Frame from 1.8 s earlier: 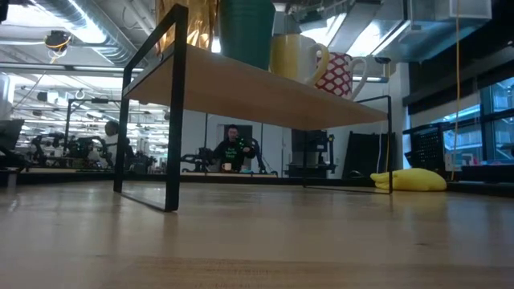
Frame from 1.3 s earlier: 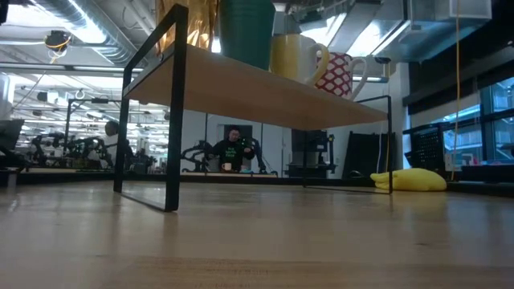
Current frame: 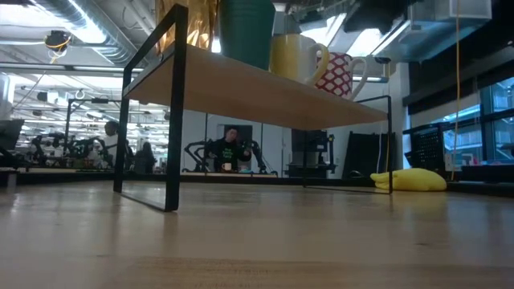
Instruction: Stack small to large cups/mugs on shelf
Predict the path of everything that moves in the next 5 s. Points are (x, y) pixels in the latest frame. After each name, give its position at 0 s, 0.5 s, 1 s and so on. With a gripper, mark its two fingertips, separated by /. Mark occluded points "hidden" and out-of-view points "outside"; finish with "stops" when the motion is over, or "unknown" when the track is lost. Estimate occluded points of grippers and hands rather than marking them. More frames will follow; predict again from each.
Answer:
yellow and white mug: (296, 60) (296, 60) (296, 60) (296, 60) (296, 60) (296, 60) (296, 60) (297, 60) (300, 60) (299, 60) (311, 49)
robot's right gripper: (332, 24)/(333, 28) outside outside/(373, 6) (336, 29)/(337, 33) (316, 19)/(313, 24) (305, 4)/(300, 10) (295, 19)/(287, 28) (291, 31)/(287, 36) (292, 38)/(289, 42) (290, 45)/(288, 47) (298, 40)/(297, 41)

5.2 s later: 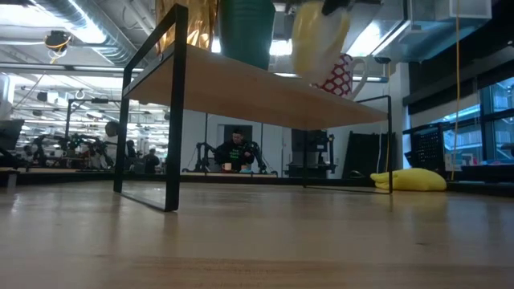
yellow and white mug: (320, 42) (400, 12) (427, 55) (433, 123) (440, 141) (452, 138) (462, 149) (469, 155) (475, 158) stops
robot's right gripper: (310, 12)/(309, 14) outside (398, 7)/(397, 12) (401, 89)/(401, 92) (418, 118)/(418, 120) (411, 68)/(410, 72) (436, 113)/(435, 115) (453, 103)/(446, 115) (379, 25)/(380, 39) (340, 26)/(339, 33) (318, 50)/(313, 55)

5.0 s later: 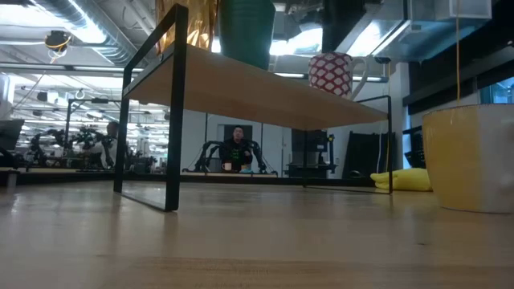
red and white patterned mug: (335, 77) (330, 78) (321, 77) (317, 73) (312, 69) (307, 64) (305, 61) (305, 59) (301, 59) stops
robot's right gripper: (318, 50)/(313, 55) (313, 61)/(311, 63) (307, 59)/(307, 60) (295, 44)/(296, 46) (288, 26)/(289, 28) (285, 39)/(285, 40) (282, 32)/(282, 33) (285, 34)/(286, 36) (282, 31)/(283, 35) (274, 29)/(275, 34) (266, 35)/(267, 39)

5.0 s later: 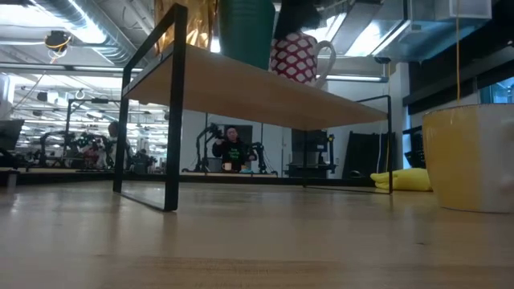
robot's right gripper: (266, 35)/(267, 39) (279, 30)/(281, 32) (291, 56)/(292, 56) (296, 59)/(296, 59) (299, 56)/(299, 56) (309, 64)/(309, 64) outside/(334, 6) (441, 38)/(447, 50) (456, 92)/(461, 102) (465, 109)/(482, 117) (465, 112)/(482, 119)

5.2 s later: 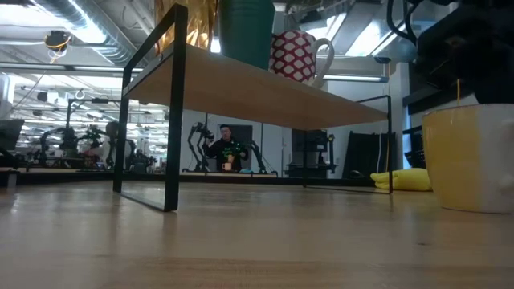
yellow and white mug: (475, 158) (484, 144) (476, 124) (401, 78) (354, 65) (326, 73) (328, 67) (340, 65) (355, 71) (350, 73) (344, 74)
robot's right gripper: (471, 119)/(483, 123) (477, 123)/(481, 124) (470, 91)/(471, 91) (395, 41)/(396, 41) (337, 54)/(337, 55) (316, 69)/(316, 70) (318, 67)/(319, 68) (323, 47)/(323, 48) (349, 64)/(349, 64) (341, 71)/(342, 72) (332, 63)/(333, 63)

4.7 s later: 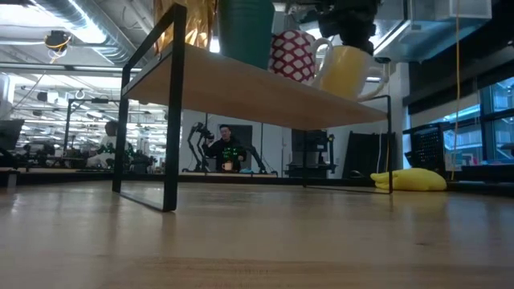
yellow and white mug: (349, 75) (341, 74) (340, 74) (336, 75) stops
robot's right gripper: (337, 70)/(338, 70) (332, 70)/(332, 71) (328, 73)/(329, 74) (324, 72)/(326, 76) (317, 71)/(319, 74) (308, 16)/(310, 19) outside outside outside outside outside

